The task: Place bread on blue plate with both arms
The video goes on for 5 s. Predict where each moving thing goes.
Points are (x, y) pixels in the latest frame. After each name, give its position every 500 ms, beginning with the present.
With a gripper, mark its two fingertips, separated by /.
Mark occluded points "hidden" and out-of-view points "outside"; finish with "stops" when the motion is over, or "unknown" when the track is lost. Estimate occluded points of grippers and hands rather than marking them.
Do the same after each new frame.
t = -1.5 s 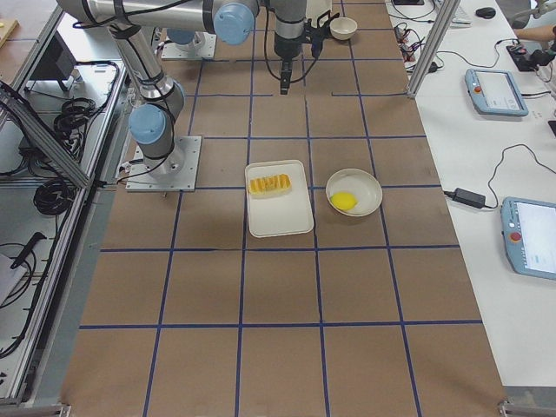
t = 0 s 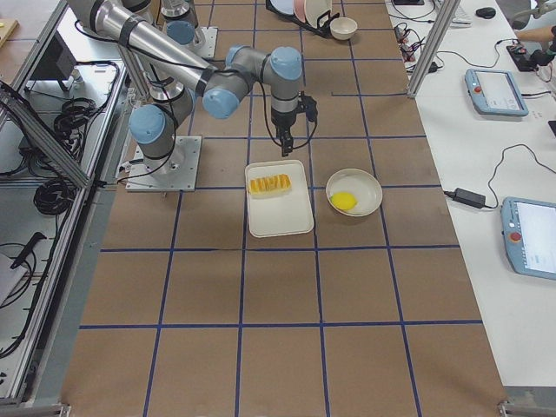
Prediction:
black robot gripper: (285, 156)/(288, 150) (280, 175)/(281, 168) (274, 193)/(274, 184) stops

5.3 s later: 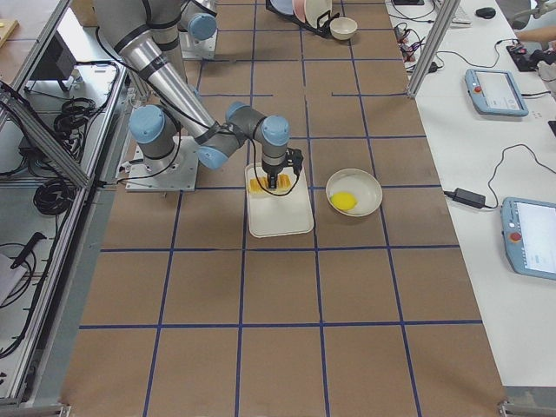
ridged yellow bread: (269, 184) (271, 180) (272, 176) (275, 154) (278, 126) (281, 97) (282, 88) (284, 80) (286, 70) stops
blue plate: (282, 3) hidden hidden hidden hidden hidden hidden (308, 45) (304, 71) (300, 82) (296, 91)
black robot gripper: (272, 189)/(272, 182) (273, 185)/(273, 178) (275, 180)/(274, 174) (277, 157)/(277, 151) (280, 128)/(279, 123) (282, 99)/(282, 94) (284, 90)/(284, 85) (287, 82)/(287, 77) (289, 72)/(289, 67) stops

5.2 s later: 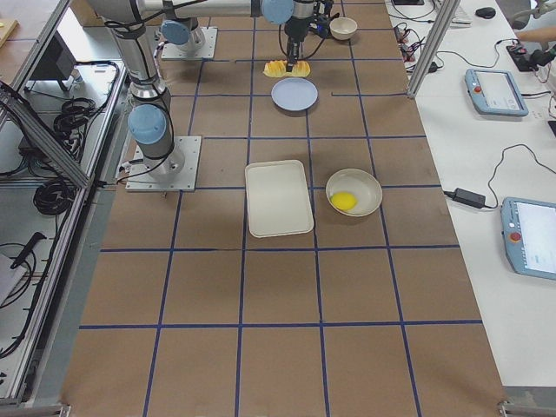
ridged yellow bread: (287, 69) (293, 66) (295, 72) (296, 80) (297, 88) stops
black robot gripper: (289, 71)/(289, 66) (296, 67)/(295, 62) (297, 74)/(296, 69) (299, 81)/(297, 77) (300, 89)/(297, 84) (300, 90)/(297, 85) (300, 91)/(297, 86) (302, 90)/(299, 85) (303, 86)/(302, 81) (305, 82)/(305, 76) (296, 76)/(296, 71)

